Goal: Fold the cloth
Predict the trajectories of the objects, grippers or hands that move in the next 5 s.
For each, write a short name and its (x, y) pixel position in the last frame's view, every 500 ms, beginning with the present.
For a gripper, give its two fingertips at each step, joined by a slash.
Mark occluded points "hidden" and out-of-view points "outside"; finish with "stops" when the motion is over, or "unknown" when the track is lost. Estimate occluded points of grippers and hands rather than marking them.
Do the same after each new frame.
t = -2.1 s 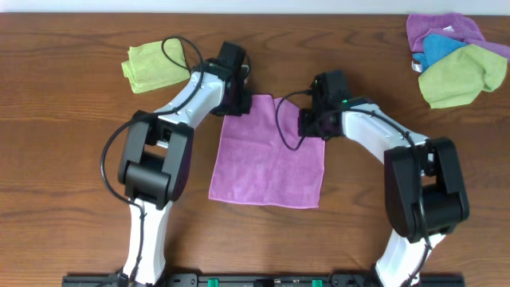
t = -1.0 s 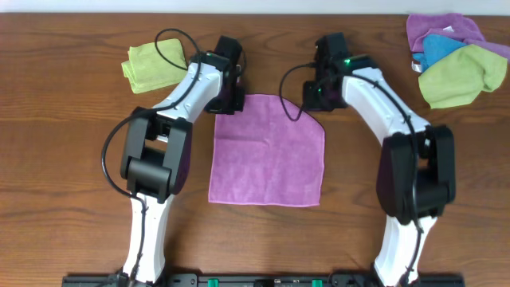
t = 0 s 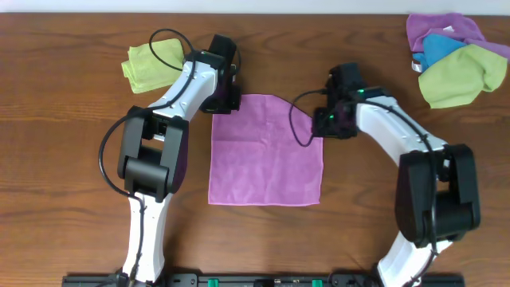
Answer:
purple cloth: (265, 151) (265, 151) (265, 151) (265, 150) (266, 146) (267, 141) stops
robot's left gripper: (230, 112)/(230, 113) (230, 112)/(230, 113) (230, 112)/(230, 112) (230, 111)/(230, 111) (230, 111)/(230, 111) (230, 111)/(230, 111) (229, 111)/(230, 111) (229, 103)/(230, 103) (214, 128)/(215, 129) (228, 184)/(228, 184) (232, 185)/(233, 185)
robot's right gripper: (314, 130)/(329, 132) (307, 132)/(323, 136) (314, 138)/(328, 144) (305, 132)/(319, 141) (293, 108)/(301, 117) (313, 47)/(322, 52) (313, 77)/(313, 77) (326, 99)/(326, 99) (337, 133)/(337, 133) (339, 175)/(339, 175) (318, 176)/(318, 176)

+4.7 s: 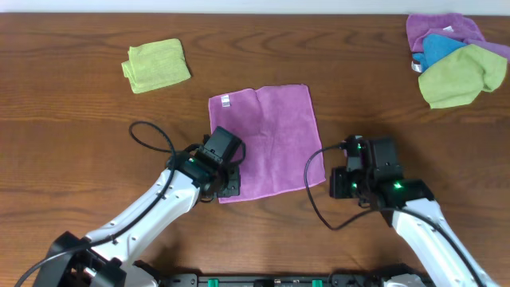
robot's left gripper: (230, 185)/(231, 185) (233, 185)/(233, 184) (232, 185)/(233, 185) (231, 185)/(232, 185) (213, 179)/(214, 179) (215, 176)/(215, 176) (213, 174)/(214, 174) (208, 178)/(209, 178) (220, 197)/(221, 197) (215, 197)/(234, 192) (216, 198)/(245, 189)
robot's right gripper: (331, 178)/(331, 178) (316, 172)/(316, 172) (317, 184)/(317, 184) (306, 193)/(306, 193) (310, 198)/(310, 198) (311, 169)/(330, 168) (321, 176)/(341, 175) (336, 170)/(355, 172) (331, 173)/(350, 175) (328, 169)/(347, 170) (330, 167)/(351, 171)

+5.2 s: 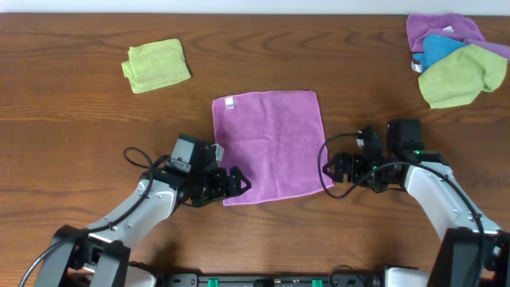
purple cloth: (271, 147) (270, 147) (269, 148) (269, 148) (269, 148) (269, 148) (269, 148) (269, 148) (269, 147) (269, 138) (269, 128)
robot's left gripper: (225, 193)/(252, 186) (228, 192)/(254, 185) (222, 201)/(249, 192) (217, 182)/(247, 173) (207, 192)/(237, 184) (212, 196)/(239, 187) (218, 197)/(243, 185) (226, 196)/(250, 183) (236, 190)/(238, 189) (241, 186)/(241, 185) (227, 148)/(228, 147)
robot's right gripper: (323, 169)/(349, 175) (317, 167)/(342, 176) (319, 170)/(345, 180) (320, 170)/(345, 180) (320, 169)/(345, 177) (317, 166)/(339, 174) (311, 170)/(329, 179) (308, 172)/(323, 179) (314, 175)/(314, 175) (314, 176)/(314, 176) (325, 151)/(325, 151)

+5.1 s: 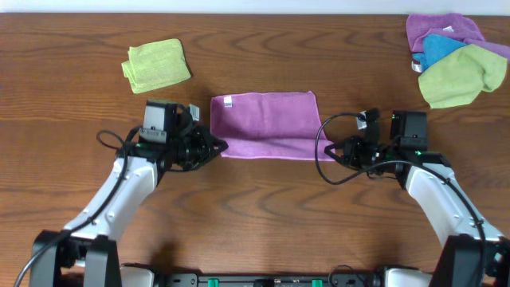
purple cloth: (269, 127) (270, 123) (266, 119) (266, 116) (266, 114) (266, 114) (266, 114) (265, 113) stops
robot's left gripper: (227, 145)/(227, 145) (231, 138)/(232, 138) (219, 126)/(220, 126) (222, 109)/(223, 108) (223, 105)/(223, 105) (221, 116)/(221, 116) (220, 116)/(221, 115) (221, 120)/(222, 120) (220, 92)/(221, 92) (221, 99)/(222, 99) (220, 103)/(221, 103)
robot's right gripper: (326, 149)/(326, 149) (322, 134)/(322, 134) (315, 128)/(315, 128) (315, 111)/(315, 111) (314, 104)/(314, 104) (315, 116)/(315, 116) (313, 118)/(313, 118) (312, 120)/(312, 120) (313, 96)/(313, 96) (314, 103)/(314, 103) (312, 107)/(312, 107)

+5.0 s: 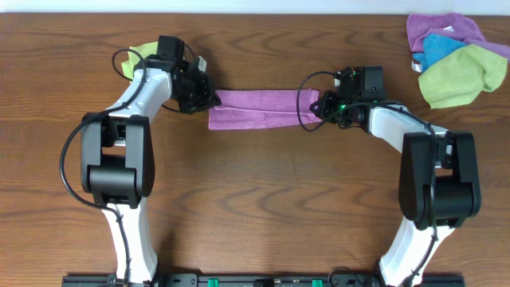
robot's left gripper: (220, 103)/(221, 103) (215, 107)/(222, 104) (194, 101)/(219, 89) (211, 87)/(242, 89) (249, 77)/(278, 95) (228, 81)/(262, 94) (236, 106)/(241, 107) (233, 109)/(234, 109) (227, 112)/(227, 113) (224, 115)/(225, 115) (223, 115)/(224, 115)
robot's right gripper: (312, 107)/(312, 107) (311, 105)/(316, 108) (315, 93)/(336, 106) (334, 92)/(361, 103) (335, 106)/(364, 116) (332, 99)/(370, 101) (332, 107)/(346, 107) (321, 107)/(353, 109) (317, 104)/(353, 106) (322, 112)/(354, 119) (309, 108)/(336, 117)

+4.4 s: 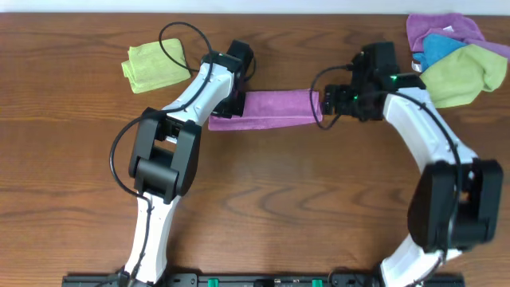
purple cloth: (265, 110) (265, 110) (264, 110) (264, 110) (263, 109) (262, 107) (263, 107) (266, 109) (277, 115) (281, 114) (274, 115)
robot's left gripper: (225, 115)/(225, 115) (223, 115)/(224, 115) (223, 115)/(224, 115) (223, 115)/(224, 115) (223, 115)/(224, 115) (223, 115)/(224, 115) (224, 115)/(224, 115) (226, 115)/(226, 115) (247, 122)/(248, 122) stops
robot's right gripper: (322, 106)/(356, 112) (310, 109)/(338, 118) (309, 104)/(331, 116) (288, 104)/(301, 117) (285, 105)/(297, 117) (292, 97)/(304, 108) (303, 106)/(303, 106) (306, 109)/(306, 109) (318, 117)/(318, 117) (325, 103)/(325, 103) (305, 106)/(305, 106)

